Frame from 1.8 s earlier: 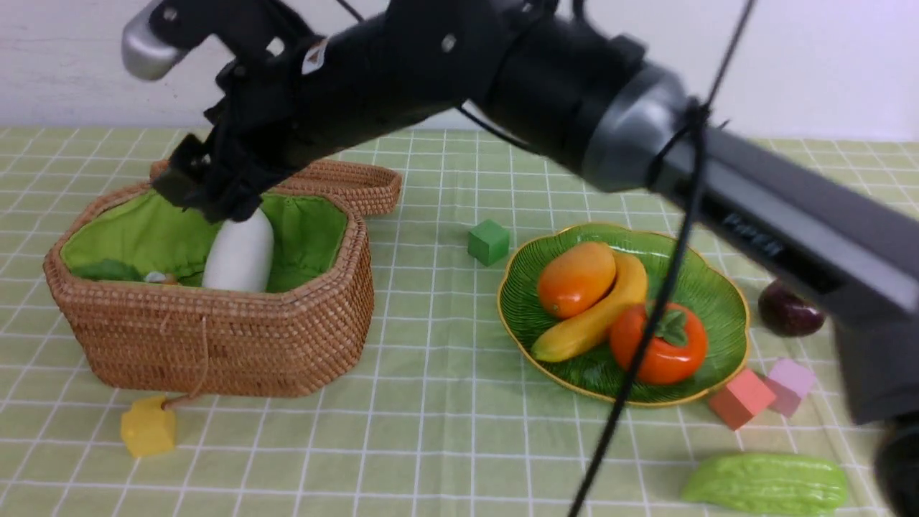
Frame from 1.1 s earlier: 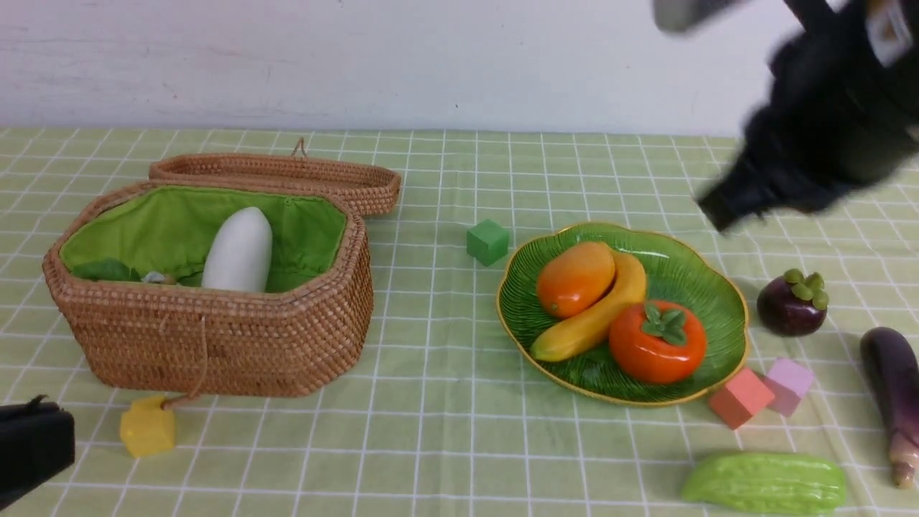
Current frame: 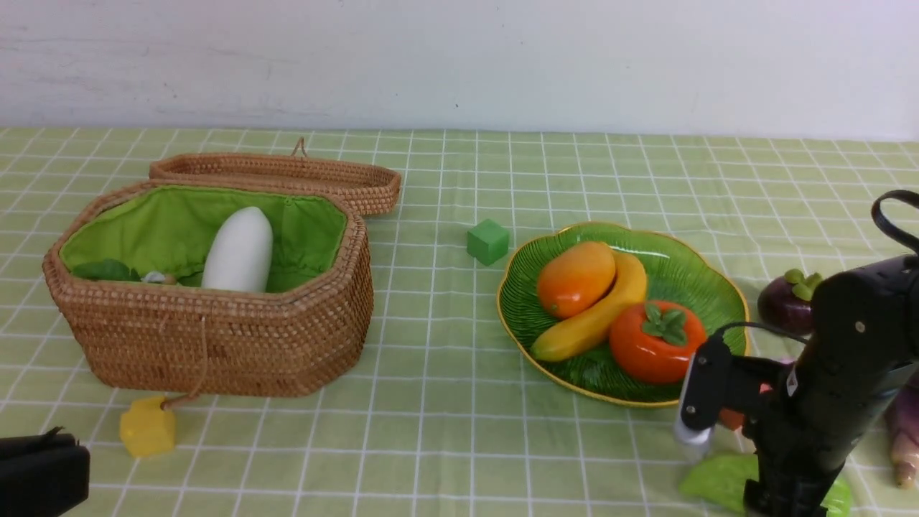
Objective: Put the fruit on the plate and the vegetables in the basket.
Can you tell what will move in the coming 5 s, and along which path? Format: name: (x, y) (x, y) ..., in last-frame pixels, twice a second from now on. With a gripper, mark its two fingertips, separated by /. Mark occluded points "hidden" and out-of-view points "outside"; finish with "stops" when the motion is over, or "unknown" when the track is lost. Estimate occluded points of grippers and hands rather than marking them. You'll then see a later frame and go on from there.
light green bitter gourd: (765, 483) (730, 476) (568, 353) (345, 187) (318, 220) (291, 253) stops
long purple eggplant: (896, 399) (896, 399) (896, 399) (896, 399) (896, 399) (896, 399) (898, 399) (900, 399) (903, 399) (916, 373) (770, 204)
robot's left gripper: (71, 463)/(76, 469) (70, 464)/(76, 471) (52, 438)/(59, 445) outside outside outside (79, 465)/(85, 474) (86, 475)/(91, 486) (86, 479)/(91, 490) (85, 479)/(91, 493) (59, 374)/(68, 386)
robot's right gripper: outside/(764, 468) outside/(767, 505) (555, 424)/(588, 388) (226, 127)/(274, 98) (235, 205)/(289, 157) (393, 143)/(401, 138) (877, 305)/(886, 304) (869, 382)/outside (875, 415)/(918, 426) (893, 393)/outside (721, 215)/(764, 215)

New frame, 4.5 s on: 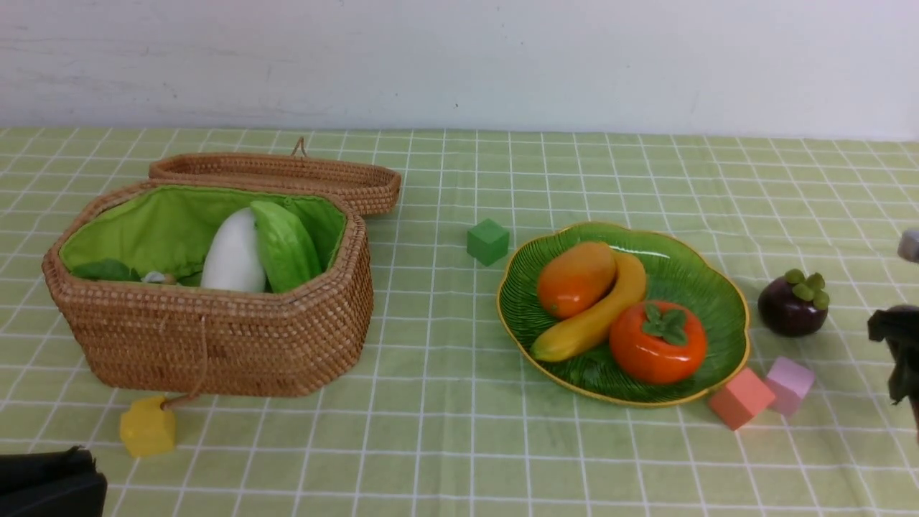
long purple eggplant: (916, 373) (770, 204) (304, 112) (252, 178) (200, 245) (179, 271) stops
dark purple mangosteen: (793, 304) (793, 304) (793, 304) hidden hidden hidden hidden (804, 304) (807, 306) (823, 277) (712, 246)
robot's left gripper: (85, 479)/(91, 493) (59, 374)/(68, 386) outside outside outside outside outside outside stops
robot's right gripper: (893, 393)/outside (721, 215)/(764, 215) (282, 142)/(324, 124) (187, 202)/(225, 179) (204, 211)/(260, 163) (413, 78)/(443, 53) (874, 232)/(907, 229) (779, 280)/(852, 290) (758, 306)/(814, 313) (774, 268)/(831, 272) (660, 234)/(711, 240)

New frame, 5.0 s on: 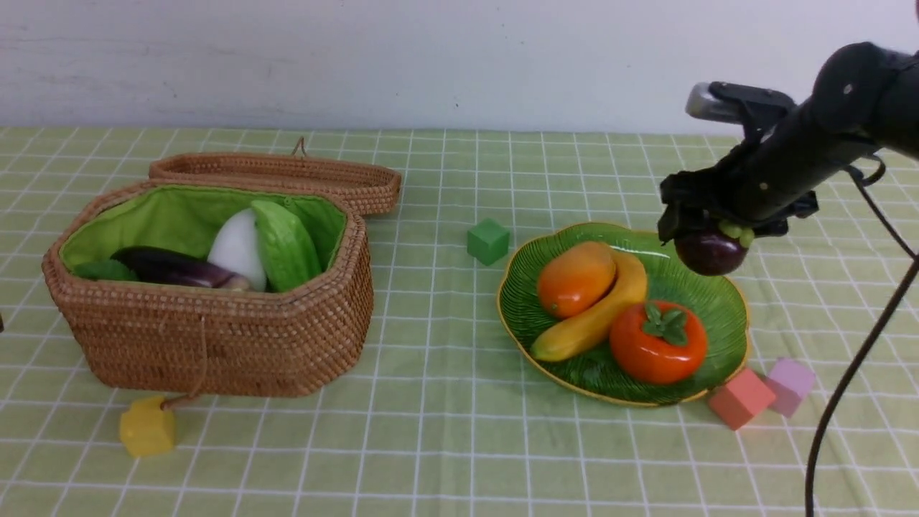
dark purple mangosteen: (712, 246) (684, 297) stops
robot's left gripper: outside outside outside (38, 497)/(49, 506) outside outside outside outside outside outside outside
robot's right gripper: (660, 234)/(711, 240) (644, 242)/(701, 245) (784, 217)/(801, 217) outside outside outside outside stops

